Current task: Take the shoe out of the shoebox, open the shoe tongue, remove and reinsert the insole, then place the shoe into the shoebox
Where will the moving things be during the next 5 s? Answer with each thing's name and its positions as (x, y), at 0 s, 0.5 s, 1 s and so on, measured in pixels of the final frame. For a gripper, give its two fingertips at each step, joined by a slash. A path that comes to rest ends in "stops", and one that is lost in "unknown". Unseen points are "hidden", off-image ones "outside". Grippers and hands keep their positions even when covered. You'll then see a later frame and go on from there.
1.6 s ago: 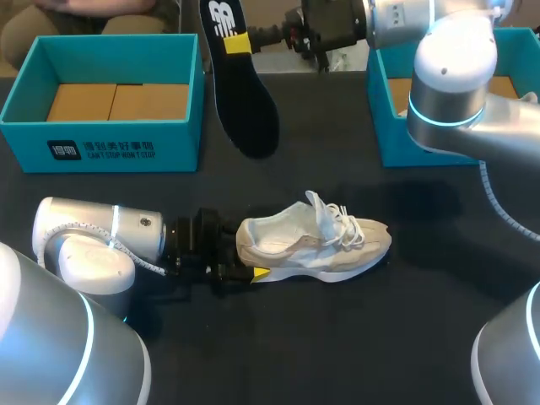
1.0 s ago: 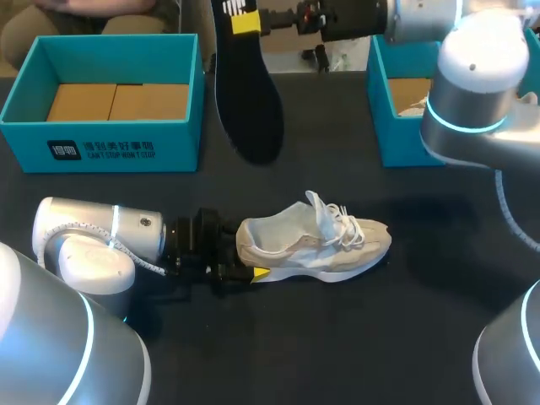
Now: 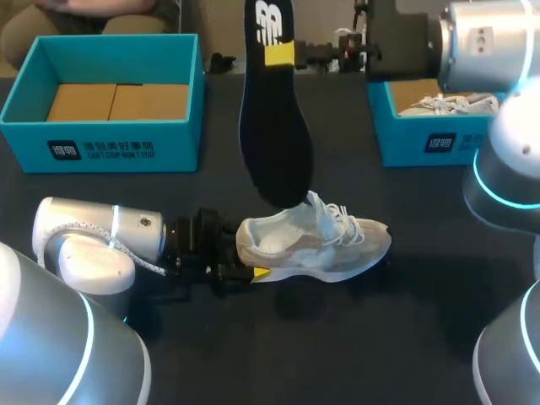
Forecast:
black and blue insole: (274, 101) (295, 123) (315, 145) (328, 157) (336, 163) (341, 168) stops
robot's left gripper: (265, 239)/(269, 272) (265, 239)/(269, 272) (265, 239)/(269, 272) (265, 239)/(269, 272) (265, 239)/(269, 272) (265, 239)/(269, 272) (256, 234)/(260, 269) (245, 228)/(247, 264) (238, 222)/(239, 259) (238, 215)/(239, 253) (242, 210)/(242, 247)
robot's right gripper: (266, 58)/(266, 59) (282, 93)/(282, 93) (306, 107)/(306, 107) (321, 117)/(321, 117) (331, 123)/(331, 124) stops

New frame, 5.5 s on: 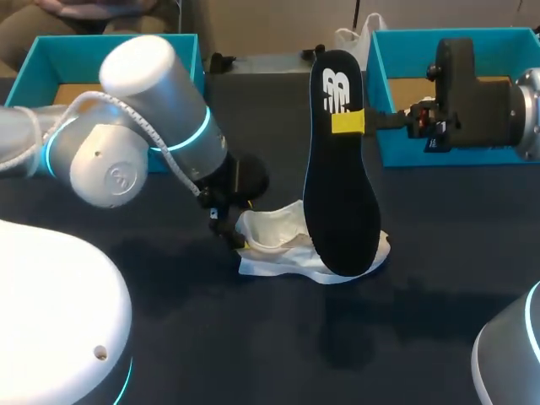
white and beige sneaker: (310, 243) (310, 243) (310, 243) (310, 243) (310, 243) (310, 243) (310, 242) (310, 238) (309, 231) (301, 229) (293, 228)
robot's left gripper: (246, 211)/(245, 248) (249, 205)/(245, 243) (246, 198)/(244, 236) (258, 185)/(259, 223) (287, 191)/(287, 220) (298, 206)/(296, 225) (296, 223)/(295, 228) (297, 224)/(296, 226) (296, 210)/(296, 211) (290, 214)/(289, 215) (290, 210)/(288, 210)

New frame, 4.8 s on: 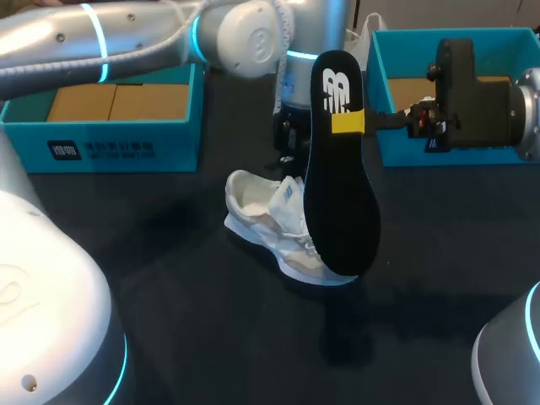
white and beige sneaker: (294, 230) (290, 225) (290, 229) (294, 244) (294, 255) stops
black and blue insole: (341, 168) (341, 168) (341, 168) (341, 168) (341, 168) (341, 168) (355, 161) (383, 152) (421, 154) (426, 155) (417, 143)
robot's left gripper: (288, 211)/(287, 211) (291, 207)/(289, 207) (301, 215)/(299, 214) (302, 230)/(301, 230) (307, 245)/(303, 244) (334, 234)/(301, 223) (359, 198)/(316, 192) (345, 162)/(299, 163) (327, 132)/(277, 140) (311, 116)/(261, 134) (296, 107)/(252, 135)
robot's right gripper: (332, 126)/(332, 126) (332, 126)/(332, 126) (332, 126)/(332, 126) (332, 126)/(332, 126) (332, 126)/(332, 126) (332, 126)/(332, 126) (341, 113)/(341, 114) (384, 108)/(385, 109) (431, 105)/(431, 106) (440, 116)/(440, 117) (419, 95)/(419, 96)

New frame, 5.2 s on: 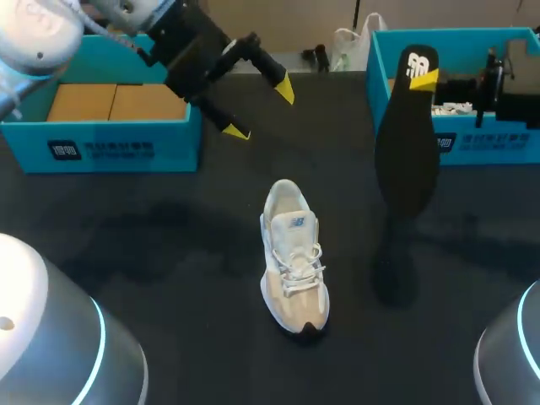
black and blue insole: (409, 135) (390, 114) (385, 108) (381, 102) (374, 100) (353, 102) (337, 106) (328, 109) (328, 105) (299, 113) (297, 114)
robot's left gripper: (290, 103)/(250, 135) (289, 108)/(255, 145) (290, 106)/(255, 143) (288, 81)/(269, 120) (293, 91)/(277, 126) (298, 90)/(292, 130) (319, 90)/(315, 129) (330, 103)/(329, 113) (330, 103)/(330, 106) (302, 110)/(302, 112) (295, 112)/(295, 115)
robot's right gripper: (410, 87)/(410, 88) (387, 71)/(387, 72) (385, 68)/(385, 69) (377, 59)/(377, 60) (368, 57)/(368, 58) (348, 60)/(348, 61) (331, 65)/(331, 66) (323, 67)/(323, 69) (326, 68)/(328, 87) (358, 73)/(360, 110) (380, 81)/(378, 116)

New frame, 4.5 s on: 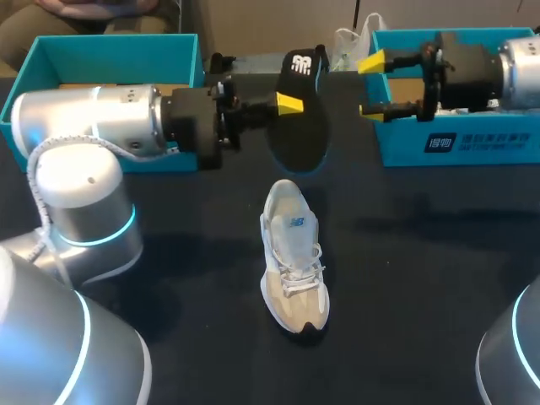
black and blue insole: (299, 113) (297, 114) (296, 115) (295, 113) (295, 97) (295, 94) (296, 99) (298, 109) (307, 135) (314, 136) (318, 133)
robot's left gripper: (302, 110)/(302, 112) (295, 112)/(295, 115) (297, 110)/(297, 114) (298, 110)/(298, 114) (297, 100)/(297, 103) (297, 97)/(297, 99) (299, 92)/(300, 92) (299, 97)/(299, 96) (307, 116)/(307, 114) (315, 116)/(315, 114) (319, 113)/(319, 110)
robot's right gripper: (358, 73)/(360, 110) (380, 81)/(378, 116) (380, 81)/(378, 116) (380, 81)/(378, 116) (380, 81)/(378, 116) (381, 81)/(378, 116) (381, 81)/(378, 116) (380, 83)/(378, 117) (375, 87)/(383, 117) (358, 77)/(379, 107) (333, 59)/(371, 89)

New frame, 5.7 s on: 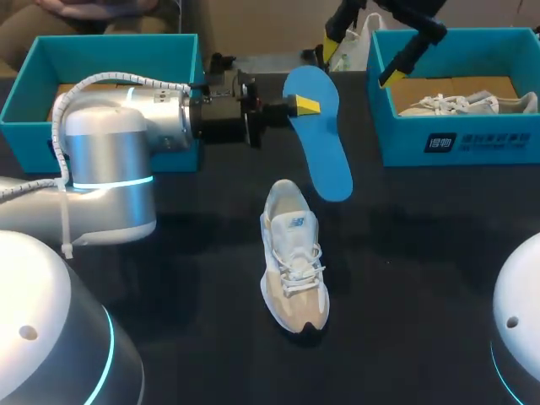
robot's right gripper: (327, 64)/(377, 85) (316, 82)/(372, 84) (298, 89)/(355, 86) (298, 89)/(355, 85) (301, 80)/(357, 80) (326, 82)/(377, 88) (342, 80)/(384, 95) (358, 91)/(389, 112) (366, 97)/(382, 124) (376, 100)/(381, 130) (382, 106)/(382, 135)

